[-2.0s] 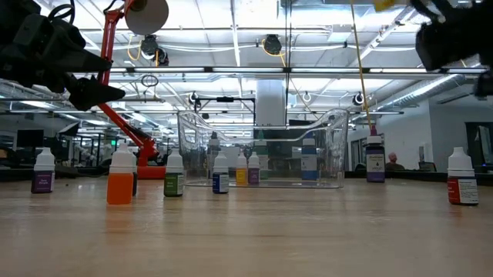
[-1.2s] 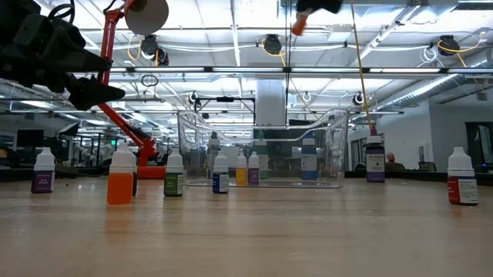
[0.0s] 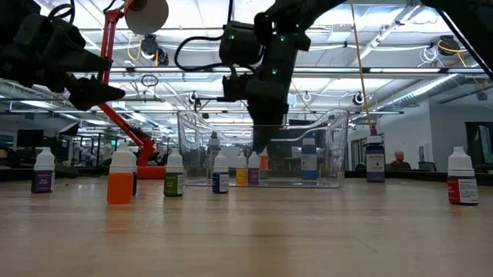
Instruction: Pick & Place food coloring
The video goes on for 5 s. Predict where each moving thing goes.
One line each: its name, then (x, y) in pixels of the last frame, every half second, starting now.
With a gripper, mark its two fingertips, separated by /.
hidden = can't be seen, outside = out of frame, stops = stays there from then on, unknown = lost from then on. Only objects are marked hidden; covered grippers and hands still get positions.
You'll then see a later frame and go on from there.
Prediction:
small orange dropper bottle: (263, 157) (264, 165) (265, 170) stops
small red dropper bottle: (462, 178) (462, 178) (462, 178) (462, 178) (462, 178) (462, 178) (462, 178) (462, 178) (430, 141) (351, 60) (298, 57)
robot's right gripper: (260, 155)/(260, 155) (262, 167)/(263, 167) (261, 129)/(264, 133) (376, 73)/(373, 86) (456, 132)/(447, 139) (457, 170)/(446, 174) (464, 177)/(451, 182) (460, 178)/(452, 181) (444, 175)/(440, 176) (326, 14)/(326, 18) (298, 59)/(299, 60)

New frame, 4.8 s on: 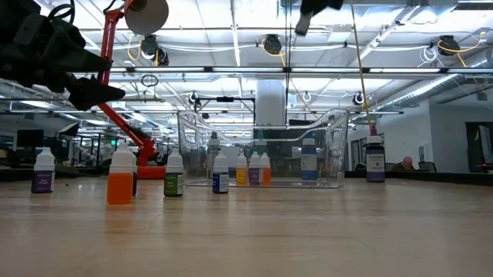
small red dropper bottle: (304, 20) (290, 110) (286, 155) (286, 168) stops
robot's left gripper: (129, 94)/(115, 67) (129, 94)/(115, 67) (129, 94)/(115, 67) (129, 94)/(115, 67) (129, 94)/(115, 67) (129, 94)/(115, 67) (129, 94)/(115, 67) (129, 94)/(115, 67) (129, 94)/(115, 67) (132, 48)/(115, 5) (131, 44)/outside
robot's right gripper: (301, 21)/(301, 24) (288, 112)/(288, 112) (286, 154)/(286, 154) (288, 167)/(289, 167) (286, 165)/(288, 166) (303, 97)/(305, 102) (367, 86)/(368, 89) (370, 97)/(369, 101) (374, 93)/(370, 98) stops

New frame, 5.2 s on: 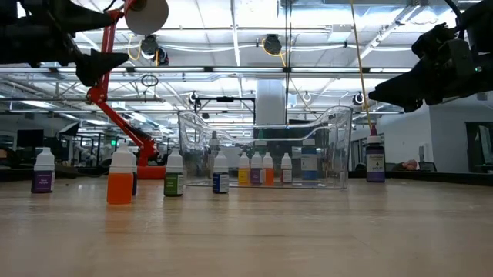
small orange dropper bottle: (268, 170) (268, 170) (268, 170) (268, 170) (268, 170) (265, 170) (259, 170) stops
small red dropper bottle: (287, 169) (287, 169) (287, 169) (287, 169) (287, 169) (284, 169) (279, 169) stops
clear plastic bin: (265, 152) (265, 152) (265, 152) (265, 152) (265, 152) (261, 151) (253, 151) stops
small yellow dropper bottle: (244, 170) (244, 170) (244, 170) (244, 170) (244, 170) (240, 170) (233, 169) stops
small purple dropper bottle: (257, 170) (257, 170) (257, 170) (257, 170) (257, 170) (253, 170) (247, 169) stops
robot's left gripper: (133, 56)/(119, 21) (133, 73)/(122, 42) (147, 66)/(139, 42) (221, 77)/(213, 62) (231, 114)/(221, 103) (229, 143)/(227, 143) (234, 145)/(232, 144) (241, 121)/(240, 115) (199, 113)/(231, 95) (184, 151)/(222, 136) (260, 95)/(287, 69)

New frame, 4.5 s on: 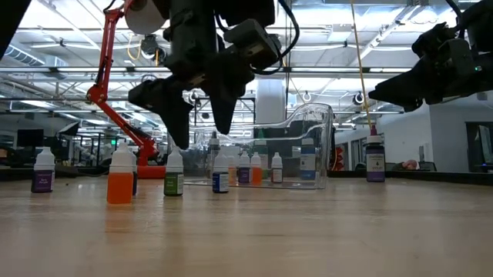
robot's left gripper: (184, 151)/(222, 136) (260, 95)/(287, 69) (284, 102)/(296, 103) (235, 122)/(244, 128) (216, 146)/(228, 157) (219, 157)/(226, 171) (225, 156)/(228, 171) (223, 162)/(225, 177) (223, 162)/(225, 178) (224, 165)/(225, 174) (223, 171)/(224, 174)

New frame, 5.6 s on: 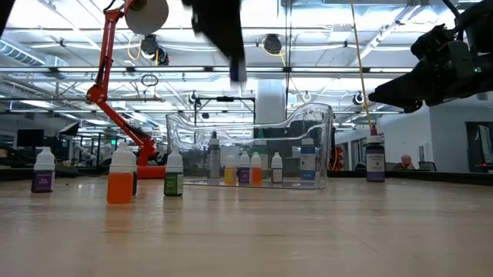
small blue dropper bottle: (237, 66) (217, 56) (221, 97) (225, 137) (228, 163) (230, 165) stops
robot's left gripper: (242, 63)/(243, 60) (222, 58)/(225, 56) (225, 123)/(228, 121) (231, 151)/(233, 149) (230, 162)/(233, 161) (231, 162)/(236, 160) (243, 108)/(247, 103) (216, 95)/(212, 88) (194, 142)/(192, 139) (180, 163)/(178, 163) (184, 170)/(183, 172)

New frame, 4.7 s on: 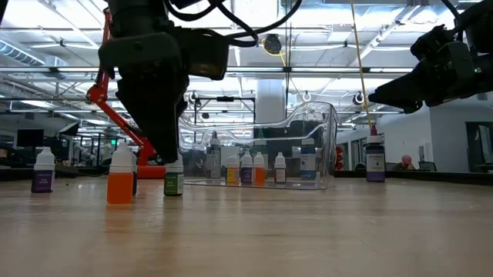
small green dropper bottle: (174, 174) (174, 174) (174, 174) (174, 174) (182, 155) (220, 76) (258, 72) (264, 127) (267, 159) (268, 167) (269, 169)
robot's left gripper: (182, 163)/(180, 163) (187, 172)/(185, 173) (184, 173)/(181, 174) (185, 173)/(183, 174) (183, 173)/(182, 174) (234, 53)/(234, 50) (261, 82)/(262, 81) (269, 141)/(270, 141) (268, 156)/(268, 157) (270, 164)/(271, 164) (273, 170)/(273, 170)

